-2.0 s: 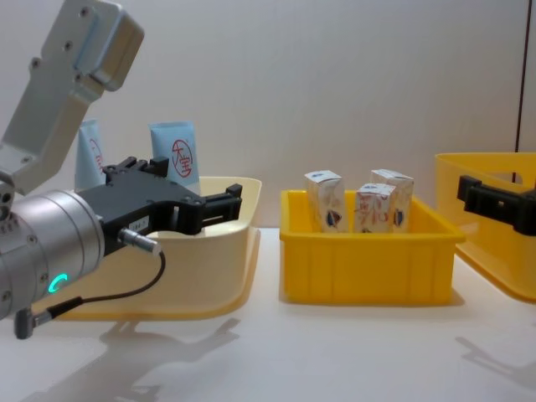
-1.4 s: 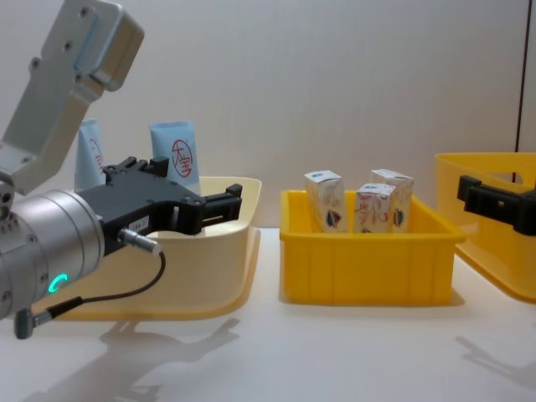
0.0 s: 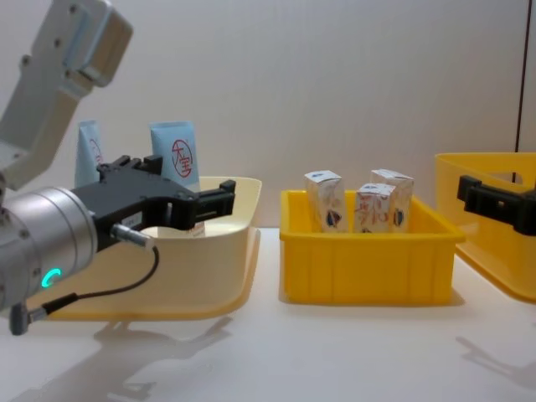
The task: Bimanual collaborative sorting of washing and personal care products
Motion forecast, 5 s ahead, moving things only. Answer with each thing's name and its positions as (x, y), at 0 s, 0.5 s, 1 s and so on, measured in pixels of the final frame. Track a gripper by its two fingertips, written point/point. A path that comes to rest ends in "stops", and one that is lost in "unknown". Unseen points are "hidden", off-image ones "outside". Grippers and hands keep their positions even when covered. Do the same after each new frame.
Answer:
blue and white facial cleanser tube: (179, 194) (179, 194) (179, 194) (179, 194) (187, 194) (191, 173) (192, 138) (215, 94) (265, 66) (298, 64) (320, 78)
left gripper: (155, 166)/(229, 196) (119, 162)/(192, 179) (125, 171)/(191, 181) (149, 181)/(212, 189) (178, 186)/(209, 191) (188, 165)/(207, 168) (187, 127)/(205, 129) (207, 77)/(226, 76) (254, 39)/(273, 35) (287, 34)/(306, 30) (313, 52)/(330, 49)
right gripper: (464, 189)/(534, 178) (464, 189)/(534, 178) (464, 189)/(534, 178) (464, 189)/(534, 178) (464, 189)/(534, 178) (464, 189)/(534, 178) (464, 189)/(534, 178) (464, 189)/(534, 178) (464, 189)/(534, 178) (460, 186)/(531, 176) (453, 182)/(523, 172)

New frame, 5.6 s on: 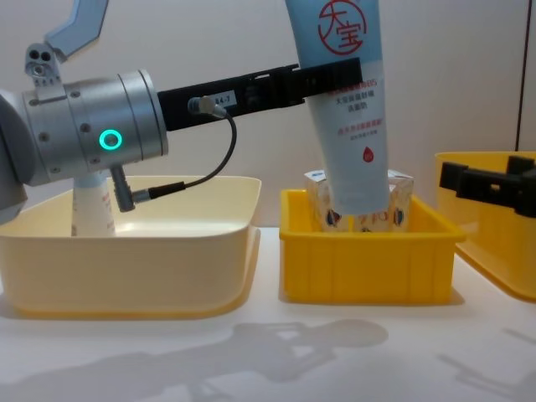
blue and white facial cleanser tube: (347, 95) (348, 96) (348, 96) (348, 96) (346, 98) (349, 100) (393, 98) (466, 75) (515, 54) hidden hidden
left gripper: (343, 74)/(359, 71) (345, 74)/(361, 72) (345, 75)/(361, 72) (345, 75)/(361, 72) (345, 75)/(362, 72) (318, 77)/(373, 70) (299, 78)/(379, 68) stops
right gripper: (445, 176)/(513, 168) (413, 163)/(470, 154) (374, 162)/(429, 145) (329, 163)/(389, 145) (313, 162)/(356, 148) (318, 162)/(352, 150) (362, 158)/(396, 148) (435, 133)/(473, 126) (485, 111)/(524, 107) outside outside

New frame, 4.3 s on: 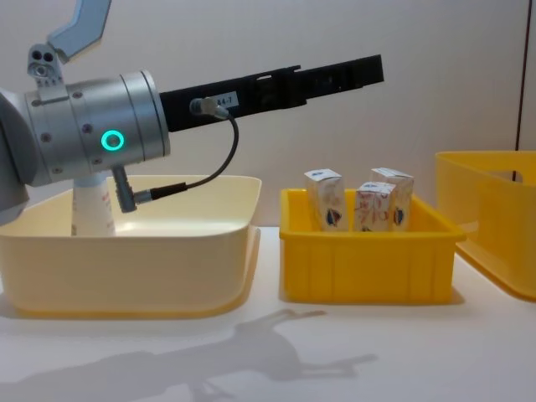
left gripper: (296, 78)/(380, 68) (296, 78)/(380, 68) (296, 78)/(380, 68) (296, 78)/(380, 68) (296, 78)/(380, 68) (296, 78)/(380, 68) (292, 96)/(373, 91) (279, 134)/(342, 142) (240, 157)/(307, 178) (197, 167)/(267, 195) (162, 167)/(237, 199)
right gripper: outside outside outside outside outside outside outside outside (520, 103)/(534, 100) (487, 154)/(534, 147) (464, 188)/(534, 178)

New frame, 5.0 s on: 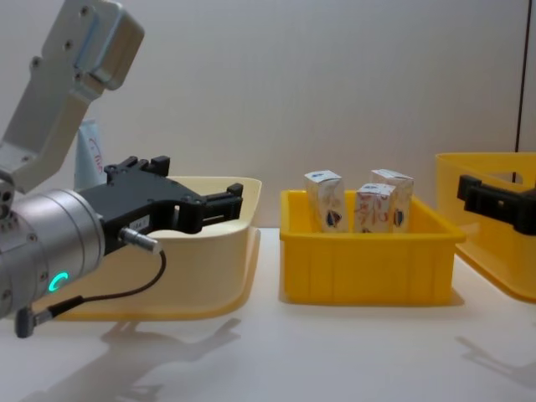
white soap box with red pattern: (374, 229) (374, 229) (374, 229) (374, 229) (374, 229) (374, 229) (369, 228) (365, 221) (382, 167) (461, 100) (517, 60)
right gripper: (464, 188)/(534, 178) (461, 188)/(534, 178) (433, 173)/(510, 166) (390, 176)/(462, 169) (358, 192)/(426, 184) (339, 210)/(407, 203) (336, 215)/(391, 211) (346, 208)/(383, 207) (366, 152)/(401, 151) (450, 84)/(480, 84) (509, 44)/(534, 44)

